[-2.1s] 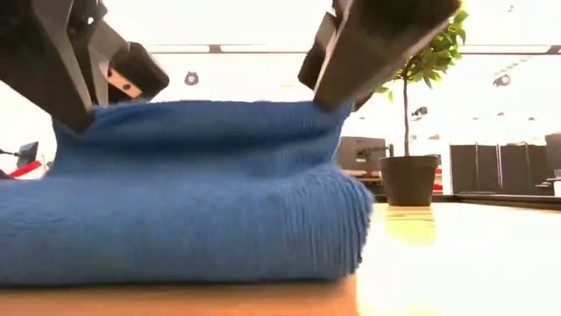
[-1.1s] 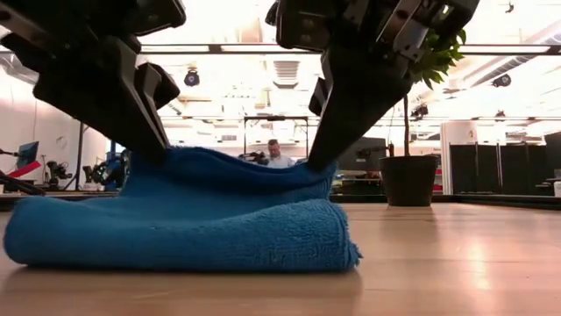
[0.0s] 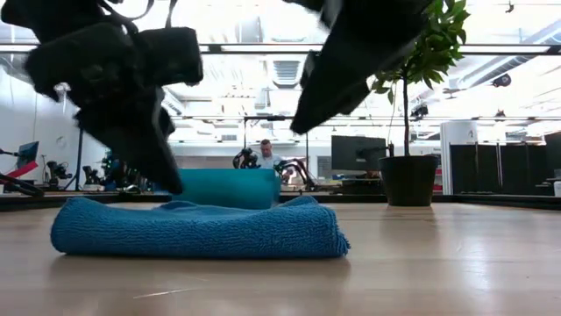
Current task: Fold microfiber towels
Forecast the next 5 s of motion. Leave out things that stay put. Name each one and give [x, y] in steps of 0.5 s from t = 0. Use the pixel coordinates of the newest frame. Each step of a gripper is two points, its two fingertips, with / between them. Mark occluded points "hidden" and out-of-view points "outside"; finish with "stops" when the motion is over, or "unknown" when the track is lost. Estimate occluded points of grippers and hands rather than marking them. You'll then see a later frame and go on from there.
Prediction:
blue microfiber towel: [201, 229] [201, 229] [237, 229] [256, 160] [251, 139] [240, 130] [232, 121] [234, 113] [235, 104] [237, 140] [238, 156]
robot's left gripper: [182, 187]/[179, 184] [97, 210]/[87, 202] [1, 206]/outside [86, 103]/[77, 55] outside [269, 79]/[274, 30] [220, 82]/[220, 81] [202, 69]/[202, 69] [226, 80]/[226, 80] [240, 129]/[240, 129] [241, 142]/[241, 142]
robot's right gripper: [301, 129]/[295, 146] [327, 232]/[295, 217] [347, 263]/[345, 261] [319, 58]/[319, 58] [328, 66]/[328, 66] [290, 44]/[290, 45] [277, 36]/[277, 37] [340, 7]/[338, 21] outside outside outside

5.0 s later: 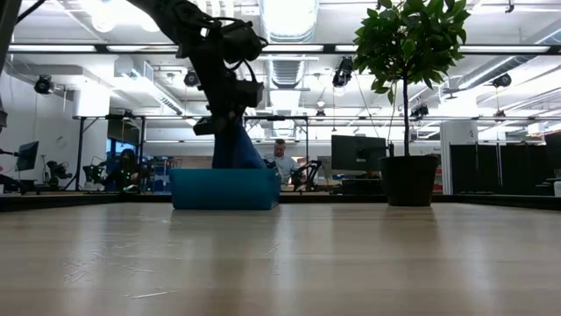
blue microfiber towel: [238, 156] [249, 171] [245, 172] [247, 161] [254, 142] [258, 135] [275, 169] [258, 162] [235, 174] [229, 152] [223, 129]
robot's left gripper: [241, 142]/[241, 142] [254, 157]/[254, 157] [247, 165]/[242, 169] [244, 146]/[238, 151] [257, 108]/[257, 108] [262, 112]/[262, 112] [272, 142]/[272, 142] [249, 134]/[249, 134] [216, 153]/[216, 153] [211, 113]/[211, 113] [209, 91]/[209, 91]
robot's right gripper: outside outside outside outside outside outside outside outside outside outside [215, 40]/[241, 55]

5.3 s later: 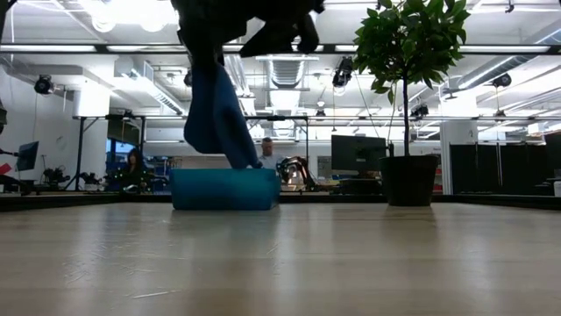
blue microfiber towel: [219, 116] [215, 106] [211, 96] [216, 94] [237, 122] [249, 135] [237, 160] [224, 177] [217, 181] stops
robot's left gripper: [212, 84]/[212, 84] [211, 69]/[211, 69] [207, 57]/[207, 57] [187, 67]/[187, 67] [207, 98]/[207, 98] [222, 119]/[222, 120] [205, 160]/[205, 160] [199, 169]/[199, 169] [180, 162]/[177, 165] [185, 111]/[185, 109] [185, 174]/[185, 174]
robot's right gripper: [213, 50]/[241, 59] [211, 73]/[238, 76] [222, 80]/[235, 81] [244, 76]/[244, 76] [262, 104]/[262, 104] [266, 118]/[266, 117] [257, 161]/[257, 160] [252, 173]/[252, 173] [262, 160]/[265, 164] [271, 62]/[275, 75] outside/[307, 16]

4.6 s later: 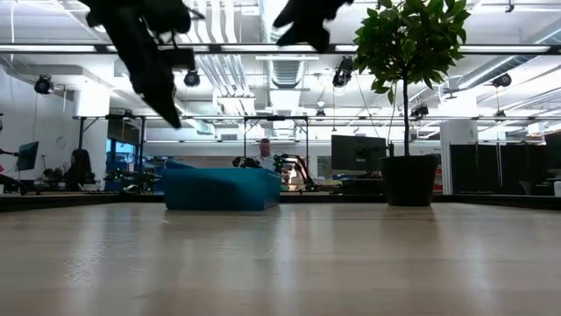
robot's left gripper: [180, 124]/[180, 124] [187, 180]/[187, 180] [195, 94]/[195, 94] outside outside outside outside outside outside [153, 62]/[153, 62] [148, 105]/[148, 105]
robot's right gripper: [274, 41]/[277, 56] outside/[317, 14] outside outside outside outside outside outside outside outside [438, 83]/[436, 93]

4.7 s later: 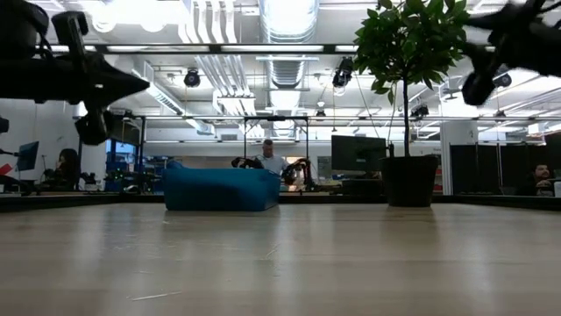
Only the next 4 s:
robot's left gripper: [152, 94]/[152, 94] [147, 111]/[147, 111] [147, 122]/[147, 122] stops
robot's right gripper: [448, 20]/[442, 31] [437, 85]/[436, 94] stops

